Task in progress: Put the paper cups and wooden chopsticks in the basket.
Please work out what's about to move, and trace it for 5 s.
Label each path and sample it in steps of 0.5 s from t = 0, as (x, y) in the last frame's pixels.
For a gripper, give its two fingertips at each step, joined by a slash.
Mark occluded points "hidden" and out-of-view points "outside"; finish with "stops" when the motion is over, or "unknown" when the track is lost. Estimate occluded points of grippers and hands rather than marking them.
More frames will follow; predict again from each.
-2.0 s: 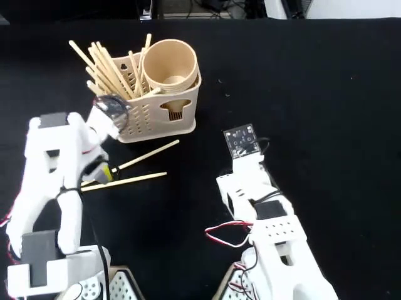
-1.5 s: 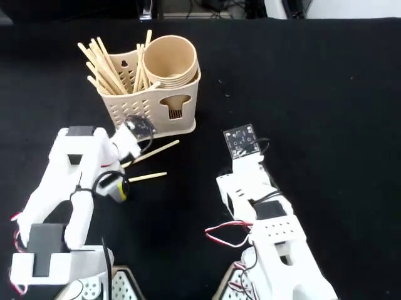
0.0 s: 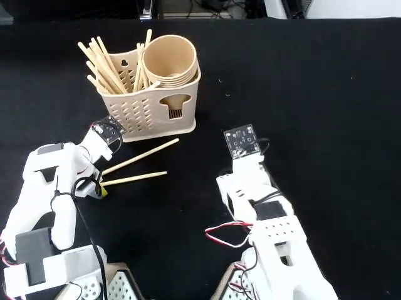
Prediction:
wooden chopstick: (127, 163) (127, 166) (127, 169) (127, 168) (127, 167) (127, 169) (128, 174) (127, 175) (110, 145) (109, 98) (119, 44)
wooden chopstick: (110, 183) (111, 186) (111, 187) (111, 187) (111, 187) (110, 187) (106, 187) (104, 188) (90, 160) (98, 113) (121, 58)
left gripper: (105, 194)/(93, 176) (100, 200)/(90, 180) (96, 202)/(87, 183) (96, 195)/(87, 181) (106, 192)/(97, 177) (107, 192)/(99, 178) (106, 194)/(101, 186) (99, 197)/(94, 191) (83, 171)/(77, 167) (94, 119)/(87, 117) (123, 54)/(115, 55)

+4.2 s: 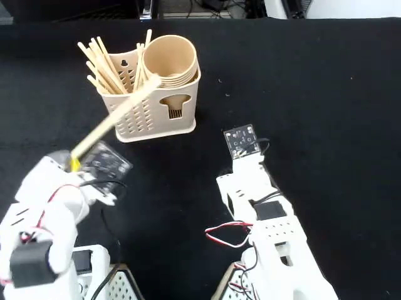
wooden chopstick: (102, 129) (113, 76) (123, 32) (115, 32) (103, 44) (116, 76) (118, 84) stops
wooden chopstick: (84, 146) (107, 91) (127, 46) (120, 46) (107, 55) (115, 79) (116, 85) stops
left gripper: (76, 158)/(70, 154) (105, 93)/(98, 92) (130, 38)/(122, 40) (122, 36)/(114, 38) (108, 43)/(100, 45) (112, 43)/(101, 46) (90, 50)/(77, 53) (51, 112)/(38, 116) (60, 171)/(51, 172) (78, 184)/(71, 184) (95, 187)/(88, 186)
right gripper: (238, 166)/(225, 170) (238, 166)/(225, 170) (238, 166)/(225, 170) (238, 166)/(225, 170) (238, 166)/(225, 170) (238, 166)/(225, 169) (238, 166)/(225, 170) (238, 166)/(225, 170) (239, 168)/(226, 172) (245, 172)/(228, 175) (252, 177)/(230, 178)

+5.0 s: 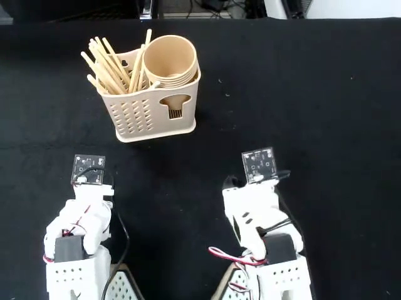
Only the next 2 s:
right gripper: (252, 177)/(230, 178) (277, 189)/(264, 189) (288, 194)/(278, 193) stops

